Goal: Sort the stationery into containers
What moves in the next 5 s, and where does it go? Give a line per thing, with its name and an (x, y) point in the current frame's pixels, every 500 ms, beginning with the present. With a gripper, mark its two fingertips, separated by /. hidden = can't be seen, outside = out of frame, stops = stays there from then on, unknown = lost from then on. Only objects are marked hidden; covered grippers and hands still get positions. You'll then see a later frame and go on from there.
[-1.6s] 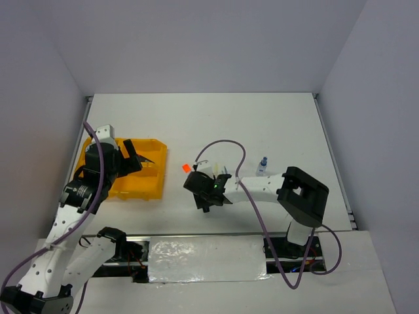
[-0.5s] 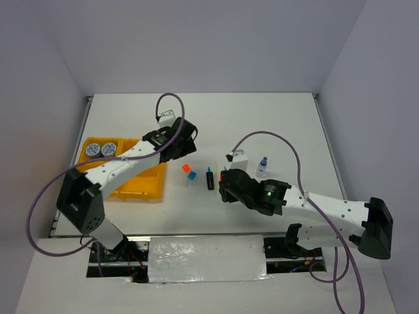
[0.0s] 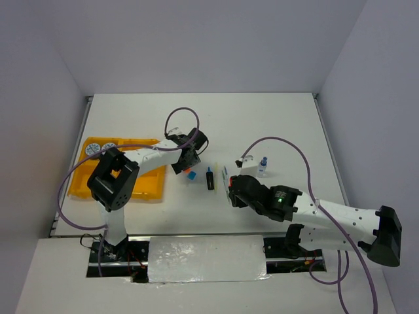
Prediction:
black highlighter with orange tip: (232, 192) (230, 192) (229, 193) (222, 196) (212, 198) (202, 199) (196, 194) (194, 186) (193, 182) (192, 181) (192, 174)
orange highlighter cap: (187, 168) (187, 168) (187, 168) hidden hidden (191, 160) (191, 162) (191, 164) (190, 166) (189, 168) (189, 162)
robot's left gripper: (179, 171)/(192, 164) (179, 172)/(191, 165) (179, 171)/(188, 166) (180, 166)/(186, 163) (187, 139)/(192, 138) (194, 155)/(194, 160) (190, 160)/(189, 167) (193, 162)/(192, 168) (192, 162)/(192, 168) (191, 166)/(190, 174) (193, 162)/(191, 184)
robot's right gripper: (231, 194)/(237, 193) (229, 194)/(235, 192) (229, 195)/(235, 193) (221, 199)/(227, 196) (207, 197)/(210, 194) (198, 201)/(198, 195) (195, 194)/(195, 189) (192, 189)/(193, 183) (191, 182)/(192, 176) (189, 186)/(190, 179) (189, 177)/(191, 170)

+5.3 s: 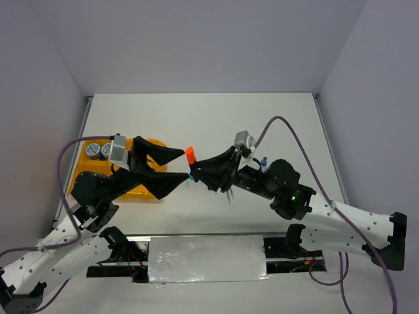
black highlighter with orange tip: (193, 167) (186, 157) (187, 153) (187, 161) (190, 177) (192, 176) (192, 177) (190, 177) (188, 175) (186, 174) (183, 168)
orange highlighter cap: (191, 155) (183, 144) (183, 142) (181, 148) (183, 165) (187, 165) (187, 166) (186, 166) (183, 164) (182, 163) (178, 157)
robot's left gripper: (184, 152)/(188, 173) (180, 132)/(194, 146) (189, 146)/(192, 148) (190, 150)/(193, 154) (194, 169)/(194, 176) (197, 167)/(197, 173) (191, 147)/(196, 174) (184, 143)/(191, 168) (188, 149)/(190, 161) (188, 153)/(190, 159) (185, 148)/(187, 153)
robot's right gripper: (191, 171)/(194, 164) (185, 162)/(190, 156) (184, 158)/(190, 152) (184, 176)/(196, 154) (191, 194)/(190, 172) (186, 182)/(186, 178) (187, 181)/(186, 177) (185, 183)/(185, 179) (183, 182)/(183, 177) (182, 178)/(182, 174) (180, 172)/(180, 168)

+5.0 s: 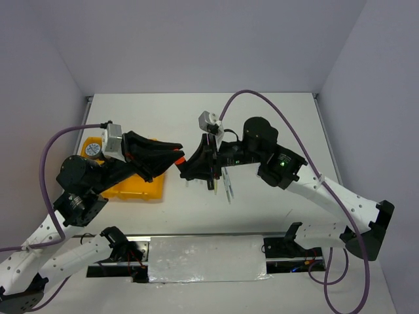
black highlighter with orange tip: (183, 168) (181, 166) (182, 165) (184, 168) (172, 159) (146, 144) (147, 152) stops
orange highlighter cap: (178, 157) (176, 156) (176, 155) (177, 158) (176, 156) hidden (137, 155) (137, 155) hidden (137, 155) (137, 155)
robot's left gripper: (185, 149)/(187, 153) (183, 149)/(185, 154) (186, 150)/(187, 154) (178, 144)/(181, 147) (162, 137)/(166, 136) (131, 136)/(134, 133) (127, 144)/(135, 134) (123, 150)/(139, 135) (126, 149)/(148, 143) (129, 165)/(152, 163) (131, 165)/(153, 164)
robot's right gripper: (180, 173)/(180, 169) (179, 171)/(179, 168) (180, 170)/(180, 166) (180, 167)/(179, 160) (192, 151)/(197, 136) (213, 158)/(223, 141) (215, 170)/(226, 155) (194, 162)/(214, 157) (202, 171)/(215, 168) (204, 171)/(215, 169) (204, 174)/(214, 172)

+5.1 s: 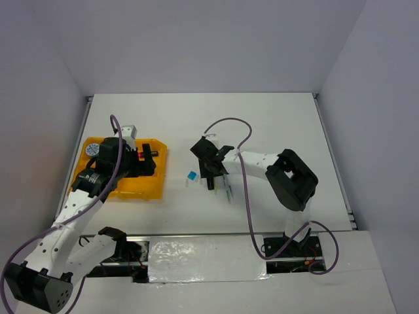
black highlighter with blue tip: (209, 179) (210, 180) (210, 181) (211, 180) (211, 179) (228, 167) (237, 172) (238, 174) (237, 175) stops
robot's left gripper: (132, 165)/(154, 164) (132, 165)/(155, 165) (133, 166)/(156, 165) (134, 166)/(156, 165) (147, 164)/(168, 163) (180, 164)/(197, 167) (182, 168)/(196, 172) (182, 168)/(195, 172) (182, 170)/(195, 173) (180, 172)/(193, 174) (182, 173)/(192, 175)
robot's right gripper: (205, 175)/(214, 173) (207, 178)/(214, 177) (205, 181)/(214, 180) (206, 183)/(214, 182) (209, 184)/(215, 183) (227, 165)/(234, 165) (235, 172)/(243, 171) (235, 174)/(243, 173) (234, 175)/(241, 174) stops

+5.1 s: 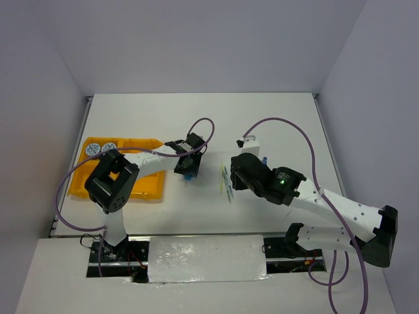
black highlighter with blue tip: (234, 177) (226, 178) (218, 179) (208, 180) (202, 178) (202, 174) (200, 171) (198, 167) (197, 155) (195, 144) (196, 144)
blue highlighter cap: (188, 176) hidden hidden hidden (196, 152) (197, 154) (197, 157) (195, 153) (194, 142) (192, 132) (192, 132)
robot's left gripper: (182, 173)/(193, 175) (186, 171)/(192, 172) (201, 138)/(208, 138) (202, 142)/(203, 147) (196, 145)/(196, 150) (198, 148)/(198, 153) (197, 149)/(197, 156) (197, 150)/(198, 163) (180, 129)/(192, 140) (184, 128)/(201, 136) (192, 134)/(203, 138)
robot's right gripper: (232, 177)/(240, 176) (231, 178)/(238, 176) (213, 182)/(218, 179) (201, 182)/(202, 176) (201, 180)/(202, 174) (200, 176)/(201, 170) (198, 172)/(199, 166) (195, 167)/(197, 161) (195, 157)/(199, 151) (192, 149)/(198, 144) (193, 148)/(199, 144)

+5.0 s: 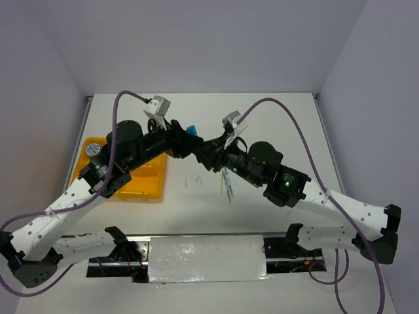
black highlighter with blue tip: (196, 144) (199, 149) (202, 167) (203, 167) (203, 167) (203, 168) (201, 167) (197, 160) (195, 156) (202, 156) (211, 177)
blue highlighter cap: (192, 132) (195, 137) (199, 156) (200, 156) (200, 156) (199, 157) (198, 157) (192, 151) (187, 146) (193, 147) (209, 166)
robot's left gripper: (193, 134)/(203, 139) (204, 139)/(208, 142) (209, 160)/(209, 166) (210, 156)/(211, 168) (203, 136)/(212, 159) (201, 135)/(210, 155) (207, 149)/(208, 152) (198, 144)/(199, 149) (199, 144)/(200, 148) (207, 145)/(209, 149) (222, 167)/(223, 170)
robot's right gripper: (193, 149)/(199, 144) (189, 155)/(205, 142) (197, 177)/(200, 159) (197, 174)/(197, 170) (197, 172)/(197, 168) (197, 175)/(197, 171) (196, 172)/(196, 168) (191, 164)/(189, 160) (191, 161)/(189, 157) (198, 162)/(196, 159) (206, 181)/(206, 178)

